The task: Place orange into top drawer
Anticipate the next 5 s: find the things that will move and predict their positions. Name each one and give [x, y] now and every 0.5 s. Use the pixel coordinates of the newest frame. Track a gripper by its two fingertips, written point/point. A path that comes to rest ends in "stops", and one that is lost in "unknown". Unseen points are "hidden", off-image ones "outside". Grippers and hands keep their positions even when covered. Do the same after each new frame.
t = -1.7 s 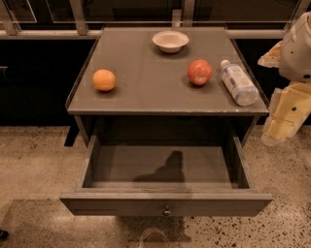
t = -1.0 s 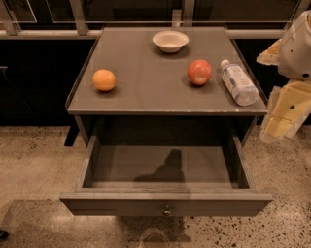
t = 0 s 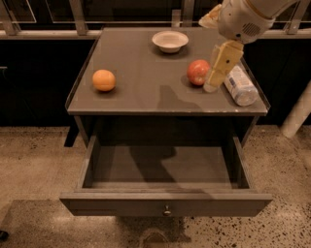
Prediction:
robot gripper: [207, 90]/[199, 23] [207, 93]/[203, 25] [190, 93]/[190, 30] [167, 90]/[170, 36] [161, 89]/[163, 38] [157, 91]/[160, 42] [145, 93]/[146, 48] [136, 95]/[134, 53] [129, 96]/[127, 55] [123, 96]/[119, 58] [118, 93]/[112, 57]

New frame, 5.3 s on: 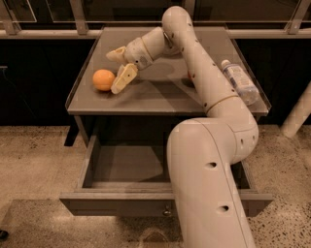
orange: [104, 80] [104, 80] [104, 80] [103, 79] [102, 76] [102, 75] [102, 74] [102, 74] [105, 74] [118, 81] [127, 92]
robot gripper: [114, 91]/[107, 56] [111, 92]/[103, 57] [108, 93]/[100, 58] [102, 93]/[95, 62] [96, 88]/[93, 69] [96, 86]/[93, 69] [95, 83]/[93, 68] [95, 84]/[93, 68] [99, 84]/[98, 68] [111, 91]/[110, 74] [120, 104]/[118, 85]

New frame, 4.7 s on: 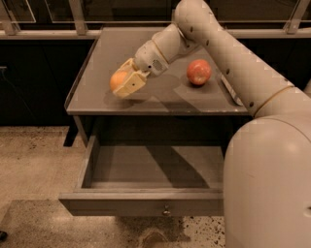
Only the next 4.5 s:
orange: [122, 83] [130, 97] [137, 111] [138, 122] [140, 133] [149, 154] [157, 174] stops
robot gripper: [115, 93]/[114, 76] [122, 109]/[120, 89] [128, 124]/[127, 102] [129, 134]/[128, 112] [130, 145]/[129, 123] [138, 164]/[140, 143] [147, 183]/[151, 163] [148, 180]/[153, 161] stops

